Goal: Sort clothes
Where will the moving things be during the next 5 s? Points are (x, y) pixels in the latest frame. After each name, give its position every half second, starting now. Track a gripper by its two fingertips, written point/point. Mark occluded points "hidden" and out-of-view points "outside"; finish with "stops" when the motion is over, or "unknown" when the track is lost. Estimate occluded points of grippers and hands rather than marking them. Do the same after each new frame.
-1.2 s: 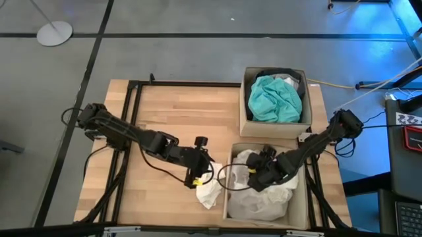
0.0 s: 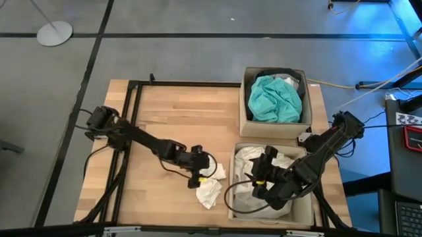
small white cloth: (210, 185) (209, 183) (207, 172) (203, 169) (199, 177) (206, 173) (239, 166) (255, 166) (259, 166) (261, 164) (262, 163)
robot's left gripper: (208, 166)/(207, 177) (208, 171)/(208, 175) (205, 165)/(205, 166) (204, 167)/(204, 168) (205, 169)/(205, 170) (204, 164)/(203, 171) (191, 163)/(189, 172) (190, 165)/(188, 174) (191, 165)/(189, 174) (191, 165)/(189, 174) (189, 161)/(187, 170)
robot's right gripper: (245, 174)/(249, 161) (245, 172)/(249, 160) (234, 183)/(237, 169) (208, 175)/(209, 161) (200, 178)/(200, 166) (203, 169)/(203, 167) (234, 157)/(234, 155) (266, 166)/(267, 165) (272, 171)/(277, 164) (268, 173)/(271, 163) (261, 153)/(262, 142)

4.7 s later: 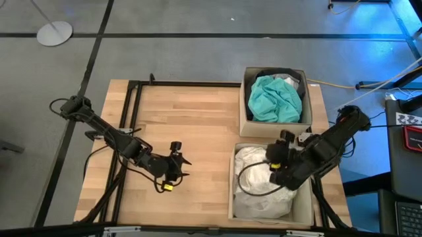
robot's left gripper: (191, 165)/(189, 174) (189, 157)/(187, 166) (182, 143)/(181, 152) (175, 140)/(174, 147) (170, 139)/(170, 144) (169, 138)/(169, 144) (168, 133)/(168, 136) (166, 130)/(166, 131) stops
robot's right gripper: (264, 162)/(266, 152) (261, 148)/(260, 137) (273, 141)/(271, 131) (268, 140)/(267, 132) (272, 134)/(272, 133) stops

